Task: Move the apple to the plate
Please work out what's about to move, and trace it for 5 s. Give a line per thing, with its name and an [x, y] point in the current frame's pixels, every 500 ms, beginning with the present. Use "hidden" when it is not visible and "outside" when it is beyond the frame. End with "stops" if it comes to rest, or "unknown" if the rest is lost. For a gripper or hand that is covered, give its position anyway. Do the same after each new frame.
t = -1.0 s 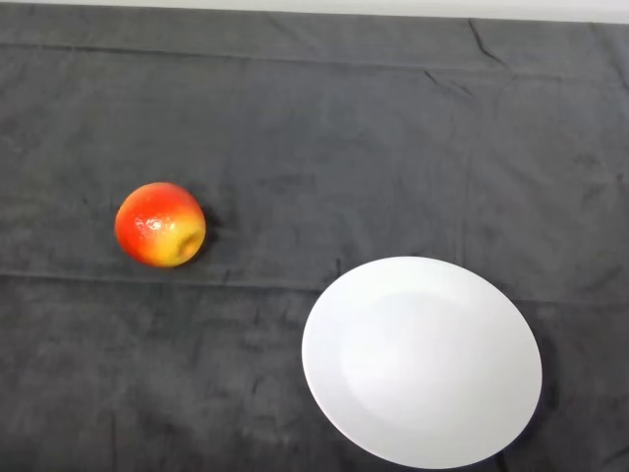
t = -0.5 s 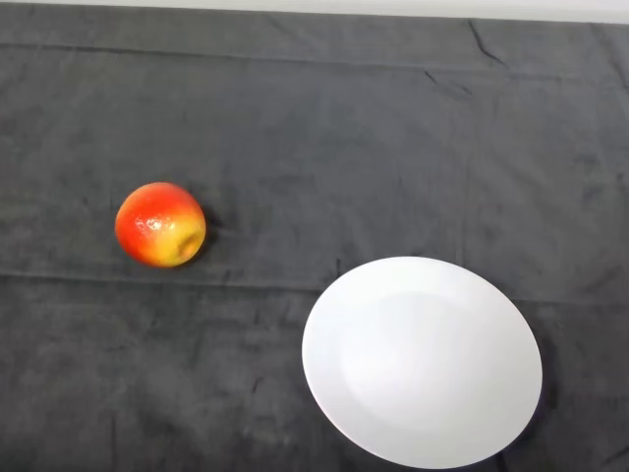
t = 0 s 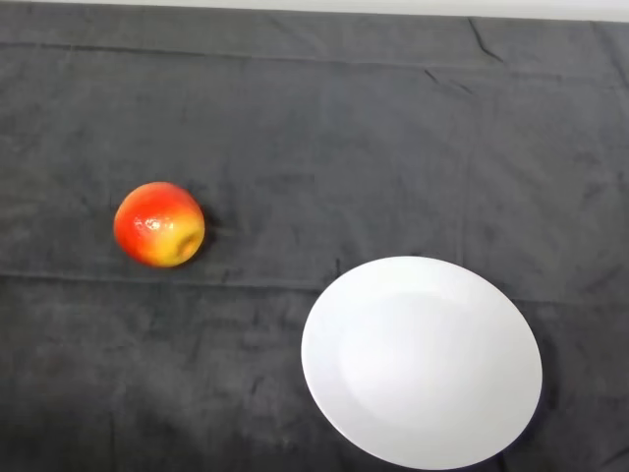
red and yellow apple: [159, 224] [159, 224] [159, 224] [159, 224] [159, 224] [159, 224] [193, 228] [209, 245] [216, 234] [273, 168] [351, 198]
robot's left hand: outside outside outside outside [103, 188] [157, 218] [199, 243] [206, 260] [215, 248] [268, 181] [345, 211]

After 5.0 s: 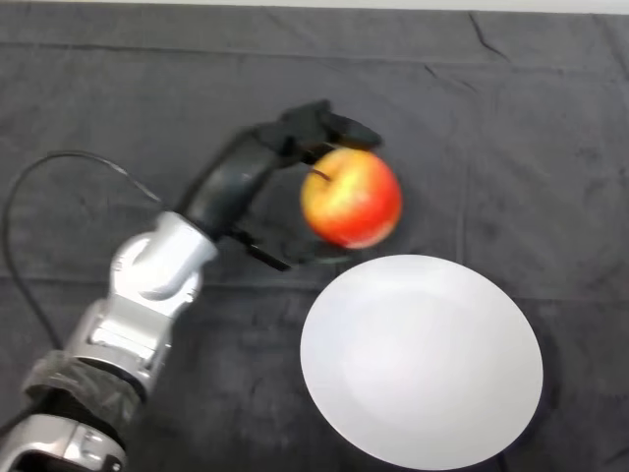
red and yellow apple: [351, 198] [412, 252] [432, 305] [427, 312] [408, 297] [388, 324] [389, 340] [385, 354] [394, 368] [402, 369] [401, 363]
robot's left hand: [345, 211] [403, 266] [423, 316] [422, 313] [408, 291] [345, 255] [279, 175] [142, 144] [2, 116] outside outside

